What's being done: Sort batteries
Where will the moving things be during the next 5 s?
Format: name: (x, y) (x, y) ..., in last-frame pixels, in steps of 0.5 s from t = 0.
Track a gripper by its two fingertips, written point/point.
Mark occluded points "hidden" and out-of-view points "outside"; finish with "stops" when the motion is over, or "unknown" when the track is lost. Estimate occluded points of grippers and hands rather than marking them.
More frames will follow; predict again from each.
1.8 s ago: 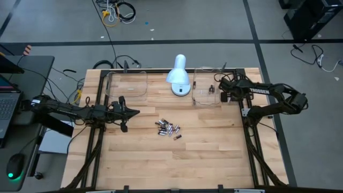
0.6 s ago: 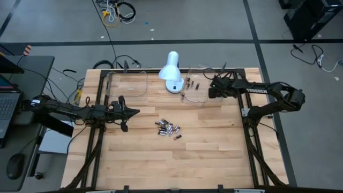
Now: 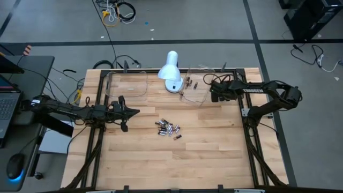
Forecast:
black and copper battery: (196, 86) (197, 86) (194, 86) (191, 85) (189, 85) stops
robot's right gripper: (224, 98)/(228, 97) (219, 95)/(223, 95) (216, 93)/(220, 93) (213, 91)/(215, 91) (212, 92)/(212, 92) (212, 86)/(212, 86) (212, 87)/(212, 87) (213, 87)/(213, 87) (211, 87)/(211, 87) (206, 90)/(206, 90) (203, 94)/(203, 94)

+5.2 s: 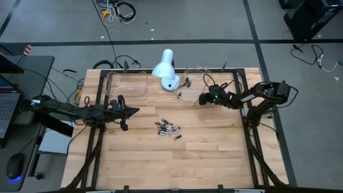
clear plastic container: (192, 85) (192, 85) (192, 86) (192, 86) (192, 87) (192, 87) (196, 86) (203, 84) (206, 83) stops
silver and black battery: hidden hidden hidden (193, 128) (192, 136) (190, 143) (188, 148) (187, 153) (186, 157) (185, 159) (185, 160)
black and copper battery: (186, 80) (187, 81) (188, 81) (188, 82) (188, 82) (188, 82) (191, 82) (195, 81) stops
black and copper battery: (183, 85) (183, 86) (184, 86) (184, 86) (183, 86) (183, 86) (187, 87) (194, 87) (198, 88) stops
black and copper battery: (188, 83) (188, 84) (189, 85) (189, 85) (189, 86) (189, 86) (192, 85) (197, 84) (201, 83) (204, 83) (207, 83)
black and copper battery: (189, 85) (189, 86) (189, 87) (189, 88) (189, 88) (189, 88) (193, 87) (199, 85) (203, 84) (207, 84) (211, 84)
black and copper battery: (179, 95) (177, 94) (176, 93) (174, 93) (174, 92) (174, 92) (180, 94) (192, 96) (200, 97) (206, 98) (211, 98)
robot's left gripper: (139, 109)/(139, 109) (139, 109)/(139, 109) (139, 109)/(139, 109) (139, 109)/(139, 109) (139, 109)/(139, 109) (139, 109)/(139, 109) (139, 109)/(139, 109) (139, 109)/(139, 109) (139, 109)/(139, 109) (140, 114)/(140, 114) (140, 118)/(140, 118)
robot's right gripper: (201, 96)/(201, 96) (196, 106)/(196, 106) (190, 103)/(190, 103) (188, 102)/(188, 102) (187, 110)/(187, 110) (174, 107)/(174, 107) (186, 105)/(186, 105) (211, 102)/(211, 102) (214, 104)/(214, 104) (202, 119)/(202, 119) (186, 141)/(186, 141)

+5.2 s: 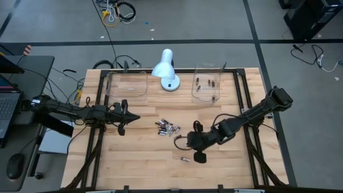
black and copper battery: (177, 137) (177, 137) (177, 137) hidden hidden hidden hidden hidden hidden hidden (209, 84)
robot's right gripper: (187, 146)/(187, 145) (180, 139)/(180, 137) (181, 139)/(181, 136) (180, 140)/(180, 136) (179, 137)/(179, 136) (177, 138)/(177, 137) (191, 111)/(192, 111) (206, 84)/(207, 84) (205, 83)/(206, 82) (200, 82)/(203, 81) (183, 107)/(184, 104)

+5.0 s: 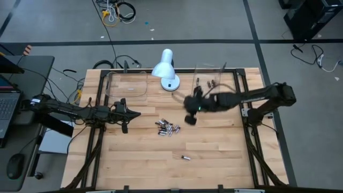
robot's right gripper: (183, 107)/(184, 104) (161, 118)/(162, 116) (164, 122)/(165, 119) (165, 121)/(167, 118) (165, 122)/(167, 119) (166, 123)/(167, 120) (167, 122)/(169, 118) (167, 121)/(168, 119) (167, 121)/(167, 120) (170, 111)/(171, 110) (203, 95)/(204, 94)

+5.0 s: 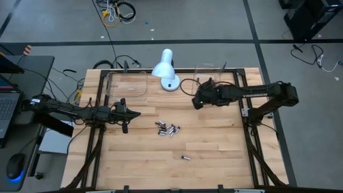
robot's right gripper: (203, 95)/(204, 94) (203, 95)/(205, 94) (201, 96)/(204, 94) (191, 100)/(193, 98) (188, 104)/(191, 101) (211, 110)/(212, 108) (210, 99)/(211, 98) (212, 115)/(212, 115) (216, 103)/(216, 103) (211, 111)/(211, 111) (215, 103)/(215, 103)

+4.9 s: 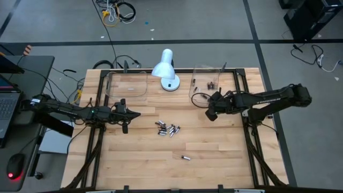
black and copper battery: (208, 86) (204, 83) (200, 83) stops
black and copper battery: (211, 85) (206, 81) (202, 80) stops
black and copper battery: (213, 86) (208, 82) (204, 81) stops
silver and black battery: (162, 123) (162, 123) (162, 123) (162, 123) (162, 123) (162, 123) (162, 123) (163, 121) (165, 120) (168, 116) (170, 113)
robot's left gripper: (140, 114)/(140, 114) (140, 114)/(140, 114) (141, 117)/(141, 117) (142, 122)/(142, 123) (150, 125)/(150, 125) (156, 126)/(156, 126) (156, 121)/(156, 124) (157, 121)/(157, 125) (157, 122)/(157, 124) stops
robot's right gripper: (214, 104)/(214, 104) (217, 98)/(217, 98) (214, 109)/(214, 109) (202, 116)/(202, 116) (199, 115)/(199, 115) (199, 114)/(199, 114) (198, 114)/(198, 114) (198, 114)/(198, 114) (198, 114)/(198, 114) (197, 114)/(197, 114) (178, 119)/(178, 119)

